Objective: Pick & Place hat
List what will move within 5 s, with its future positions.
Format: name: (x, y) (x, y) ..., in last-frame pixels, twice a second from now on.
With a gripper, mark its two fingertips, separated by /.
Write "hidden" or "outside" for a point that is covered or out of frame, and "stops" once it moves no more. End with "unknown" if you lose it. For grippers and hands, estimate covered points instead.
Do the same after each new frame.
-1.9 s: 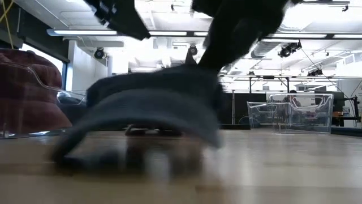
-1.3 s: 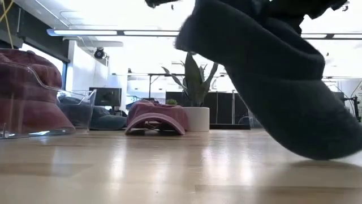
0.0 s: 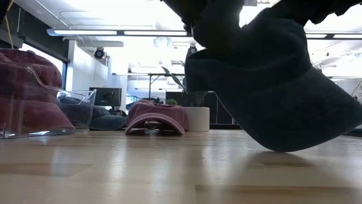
dark blue baseball cap: (270, 78) (286, 76) (239, 59) (227, 54) (240, 61) (264, 73) (287, 80) (289, 82) (292, 84) (288, 84) (294, 86)
robot's left gripper: (240, 40)/(250, 48) (243, 35)/(244, 35) outside outside outside outside outside outside outside outside outside
robot's right gripper: (261, 18)/(261, 19) (292, 2)/(289, 5) outside outside/(258, 8) outside outside outside outside outside outside outside

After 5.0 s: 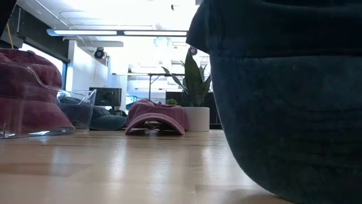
dark blue baseball cap: (294, 86) (303, 82) (301, 84) (299, 83) (291, 86) (297, 97) (306, 100) (298, 99) (290, 92) (307, 74) (320, 61)
robot's left gripper: outside outside outside outside outside (284, 21)/outside (297, 0)/outside outside outside outside outside

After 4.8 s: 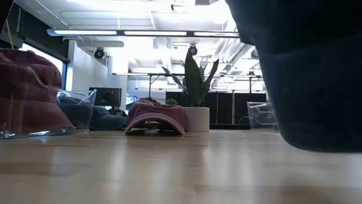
dark blue baseball cap: (318, 63) (323, 58) (335, 51) (334, 40) (322, 25) (318, 22) (313, 52) (305, 84) (300, 107) (294, 129) (288, 130)
robot's left gripper: outside outside outside outside outside outside outside (289, 56)/(287, 15) (252, 81)/(245, 54) (213, 61)/(204, 39) (173, 77)/(166, 51)
robot's right gripper: outside outside outside outside outside outside outside (317, 84)/(315, 86) (306, 113)/(296, 120) (309, 113)/(300, 122) (300, 91)/(290, 103)

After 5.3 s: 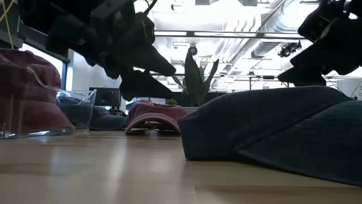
dark blue baseball cap: (284, 130) (284, 130) (291, 129) (297, 128) (297, 123) (255, 90) (259, 95) (259, 85) (219, 53) (222, 67) (246, 101)
robot's left gripper: (173, 85)/(174, 61) (190, 59)/(188, 29) (188, 76)/(185, 46) (188, 73)/(182, 40) (189, 72)/(184, 38) (192, 32)/outside (203, 5)/outside (246, 32)/(262, 4) outside (206, 33)/(205, 32) (233, 88)/(230, 87)
robot's right gripper: (291, 63)/(279, 78) (257, 53)/(246, 68) (250, 125)/(238, 132) (276, 118)/(257, 131) (272, 122)/(270, 123) (236, 30)/(235, 31) (237, 30)/(237, 31) (234, 27)/(234, 27) outside (282, 40)/(282, 40) (343, 88)/(338, 90)

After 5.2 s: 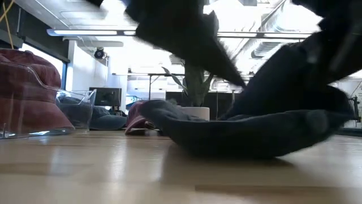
dark blue baseball cap: (257, 116) (253, 119) (250, 121) (243, 120) (235, 117) (227, 115) (228, 115) (227, 112) (227, 113) (228, 115) (230, 115)
robot's left gripper: (244, 64)/(242, 61) (253, 101)/(256, 100) (252, 120)/(252, 120) (240, 125)/(241, 125) (211, 128)/(212, 128) (210, 135)/(210, 136) (187, 105)/(187, 105) (163, 105)/(163, 105) (199, 68)/(199, 68) (185, 111)/(176, 131) (172, 125)/(167, 134)
robot's right gripper: (333, 73)/(311, 84) (325, 47)/(310, 57) (311, 91)/(298, 95) (264, 105)/(263, 104) (267, 91)/(266, 91) (267, 90)/(267, 90) (264, 87)/(264, 87) (263, 87)/(263, 87) (262, 89)/(262, 89) (263, 91)/(263, 91) (265, 93)/(265, 93)

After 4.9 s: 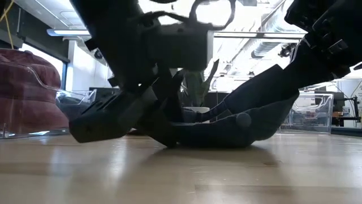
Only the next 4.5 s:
dark blue baseball cap: (231, 116) (229, 112) (243, 116) (260, 112) (264, 104) (255, 108) (247, 112) (251, 114) (259, 114) (258, 119)
robot's left gripper: (178, 121)/(171, 136) (161, 109)/(160, 111) (183, 116)/(183, 116) (200, 136)/(200, 136) (198, 85)/(198, 85) (195, 86)/(195, 86) (189, 93)/(189, 93) (188, 86)/(188, 86) (186, 85)/(186, 85) (144, 108)/(140, 108)
robot's right gripper: (265, 93)/(265, 93) (268, 96)/(267, 96) (286, 83)/(278, 85) (314, 60)/(299, 65) (331, 56)/(300, 62) (309, 86)/(289, 79) outside/(255, 21) (265, 113)/(265, 112) (231, 87)/(231, 87) (221, 151)/(220, 151)

